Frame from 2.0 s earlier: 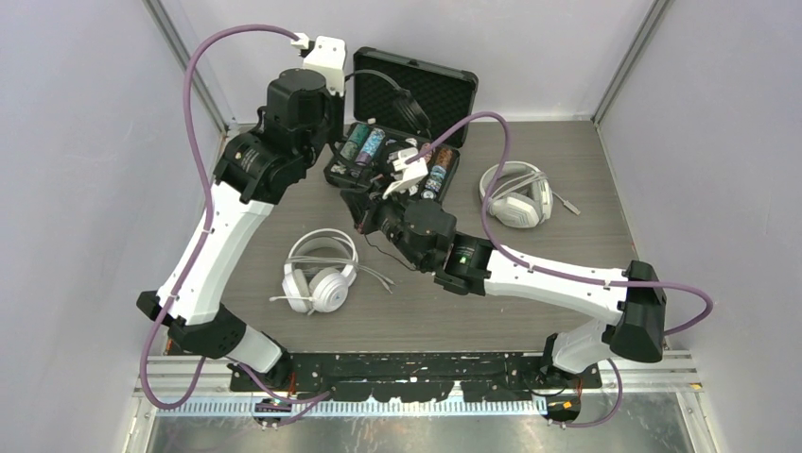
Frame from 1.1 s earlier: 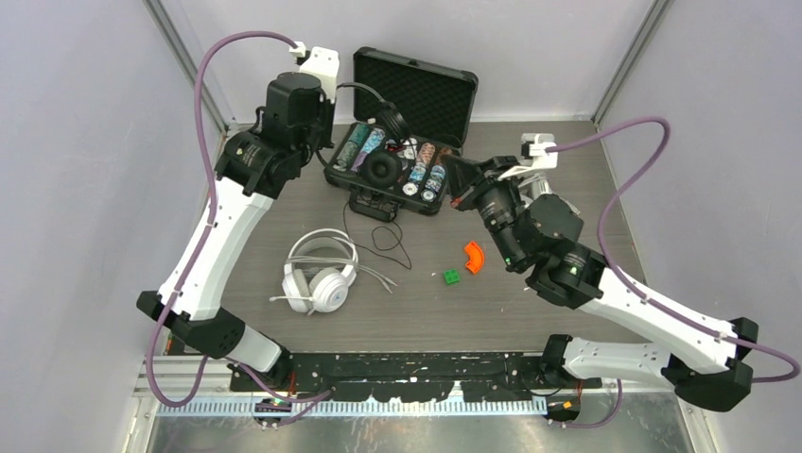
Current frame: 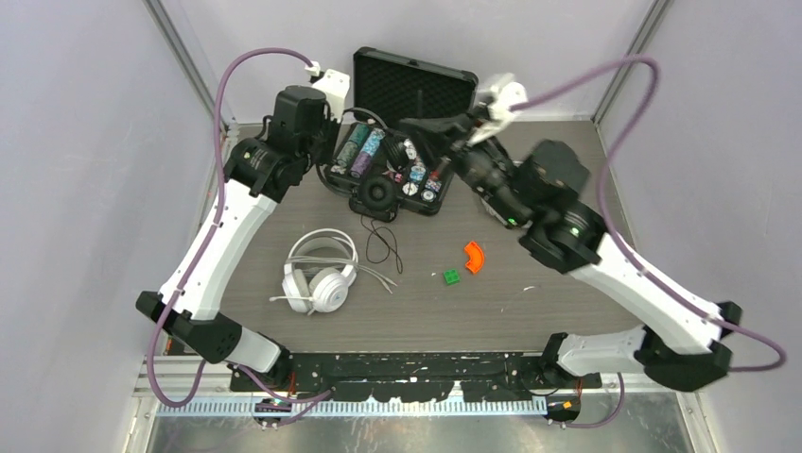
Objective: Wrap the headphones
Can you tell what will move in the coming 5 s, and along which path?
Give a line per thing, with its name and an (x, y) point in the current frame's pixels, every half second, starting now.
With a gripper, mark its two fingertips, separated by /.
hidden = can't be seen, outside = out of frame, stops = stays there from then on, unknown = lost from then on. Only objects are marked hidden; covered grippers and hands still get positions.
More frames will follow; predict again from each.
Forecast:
black wired headphones: (363, 160) (355, 150) (352, 142) (353, 143) (360, 152) (366, 161) (369, 165) (370, 166) (368, 180) (366, 206) (373, 232)
robot's left gripper: (325, 140)/(327, 141) (315, 140)/(316, 140) (315, 131)/(317, 131) (316, 128)/(318, 128) (325, 139)/(327, 139) (340, 145)/(342, 146) (349, 149)/(350, 150) (356, 148)/(357, 149) (361, 154)/(362, 155) (375, 185)/(375, 186) (379, 217)/(380, 218)
robot's right gripper: (401, 122)/(401, 122) (363, 183)/(363, 183) (431, 223)/(431, 223) (460, 281)/(465, 280) (450, 247)/(471, 243) (396, 254)/(409, 223) (387, 262)/(394, 235) (387, 249)/(387, 248) (396, 231)/(396, 231) (388, 208)/(388, 208) (401, 191)/(401, 191)

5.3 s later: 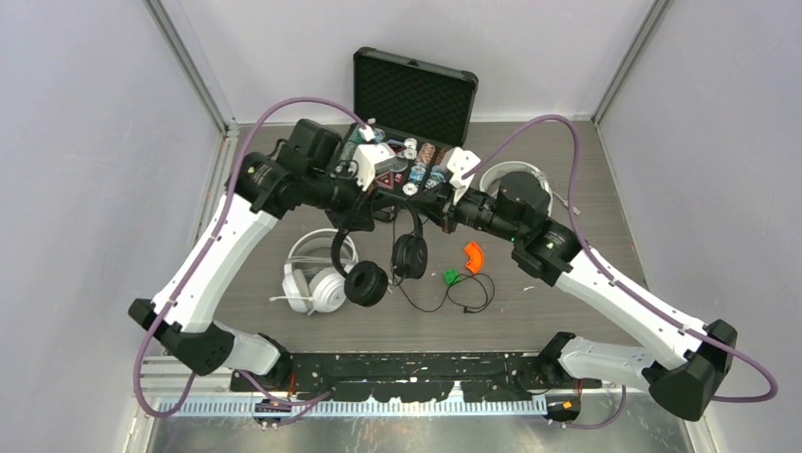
black wired headphones: (380, 247) (373, 242) (363, 234) (359, 244) (358, 253) (358, 244) (358, 228) (360, 206) (362, 181) (363, 165) (363, 153)
robot's left gripper: (374, 226)/(374, 227) (357, 209)/(358, 211) (343, 198)/(344, 200) (343, 198)/(344, 199) (356, 213)/(357, 215) (345, 206)/(346, 208) (330, 195)/(331, 196) (329, 184)/(330, 185) (318, 169)/(319, 169) (318, 154)/(320, 154) (318, 151)/(320, 150)
robot's right gripper: (409, 198)/(409, 198) (412, 207)/(412, 207) (406, 207)/(406, 206) (403, 212)/(403, 212) (410, 203)/(410, 203) (406, 204)/(406, 204) (403, 201)/(403, 201) (374, 203)/(375, 203) (350, 219)/(352, 219) (347, 232)/(348, 231) (358, 245)/(359, 243)

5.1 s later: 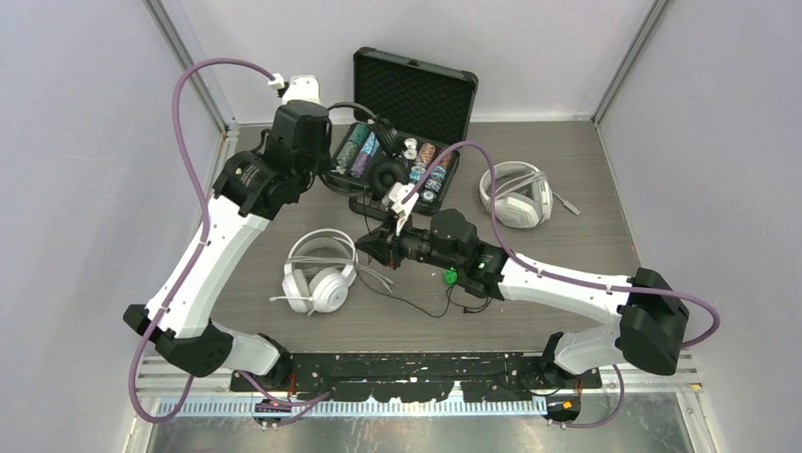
black wired headphones: (363, 150) (360, 145) (363, 145) (375, 182) (375, 221) (366, 232) (358, 225) (358, 215) (360, 203) (367, 187) (366, 169)
robot's left gripper: (318, 149)/(319, 149) (318, 145)/(320, 145) (324, 145)/(326, 145) (345, 170)/(347, 170) (363, 199)/(365, 201) (367, 199)/(367, 201) (349, 170)/(350, 172) (341, 175)/(342, 176) (330, 171)/(332, 172) (328, 168)/(330, 168) (323, 160)/(324, 160)
robot's right gripper: (356, 244)/(357, 241) (342, 239)/(351, 226) (351, 232)/(351, 232) (381, 204)/(381, 204) (398, 209)/(398, 209) (408, 239)/(408, 239) (404, 244)/(404, 244) (389, 226)/(390, 225) (368, 211)/(369, 211) (352, 206)/(353, 206) (350, 214)/(351, 214)

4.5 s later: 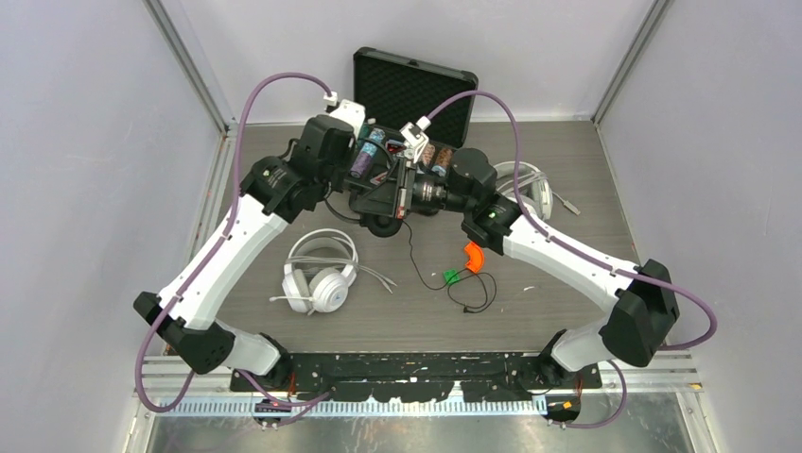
black wired headphones: (367, 185) (366, 168) (372, 152) (376, 143) (378, 139) (378, 138) (379, 136) (373, 139) (360, 146) (351, 173) (345, 219)
robot's left gripper: (328, 168)/(330, 168) (323, 159)/(324, 159) (329, 151)/(331, 151) (335, 149)/(337, 149) (344, 150)/(345, 149) (347, 149)/(348, 149) (348, 147)/(350, 147) (353, 152)/(354, 152) (330, 151)/(331, 151) (322, 149)/(323, 149) (334, 191)/(336, 192)
robot's right gripper: (351, 207)/(352, 207) (351, 215)/(352, 214) (355, 223)/(356, 222) (367, 230)/(367, 230) (375, 230)/(375, 230) (383, 244)/(384, 243) (388, 259)/(389, 258) (391, 260)/(391, 260) (404, 242)/(404, 242) (408, 240)/(408, 240) (410, 230)/(410, 230)

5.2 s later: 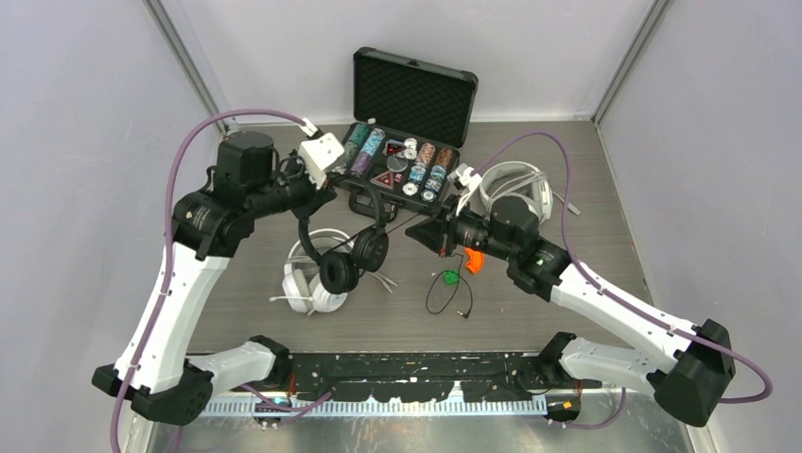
black wired headphones: (343, 235) (342, 230) (342, 221) (349, 203) (359, 186) (363, 176) (369, 164) (380, 149) (386, 137) (395, 128) (395, 128)
robot's left gripper: (335, 191)/(336, 193) (335, 188)/(336, 190) (329, 181)/(330, 182) (322, 170)/(324, 171) (326, 163)/(327, 164) (331, 163)/(333, 163) (336, 162)/(337, 162) (346, 149)/(347, 149) (351, 145)/(353, 144) (362, 139)/(364, 139) (364, 140)/(365, 139)
robot's right gripper: (408, 229)/(408, 229) (401, 230)/(401, 230) (384, 234)/(384, 234) (365, 216)/(365, 216) (361, 200)/(362, 200) (355, 205)/(356, 205) (361, 213)/(361, 212) (375, 220)/(376, 220) (382, 221)/(383, 220) (375, 226)/(378, 223) (368, 229)/(374, 222)

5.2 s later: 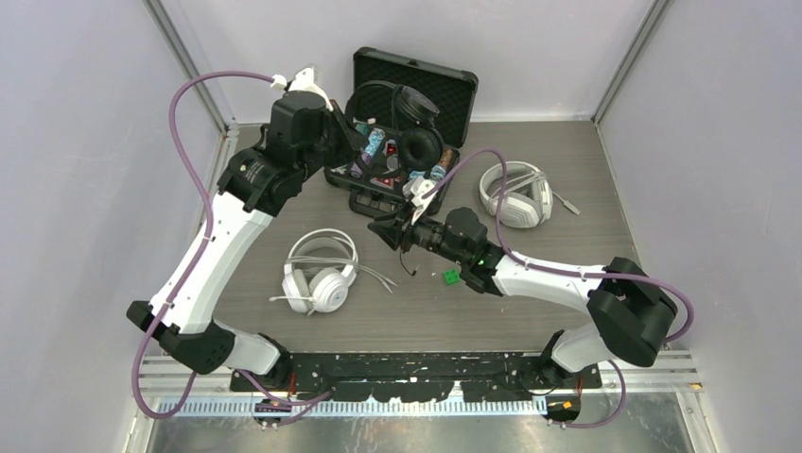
black wired headphones: (395, 128) (395, 127) (379, 139) (371, 171) (363, 204) (358, 228) (358, 233) (357, 228) (356, 217) (363, 204) (371, 185)
robot's left gripper: (365, 140)/(366, 139) (372, 135)/(374, 135) (355, 142)/(356, 141) (344, 144)/(346, 144) (356, 172)/(357, 173) (355, 190)/(356, 192) (354, 189)/(354, 191) (347, 183)/(348, 185) (337, 176)/(338, 177) (334, 174)/(336, 175) (330, 164)/(332, 164)
robot's right gripper: (369, 224)/(374, 218) (389, 219)/(389, 219) (410, 211)/(410, 211) (423, 206)/(424, 206) (419, 221)/(419, 221) (411, 242)/(411, 242) (410, 252)/(410, 252) (399, 242)/(399, 242) (385, 231)/(385, 230) (370, 220)/(371, 219) (366, 218)/(366, 217)

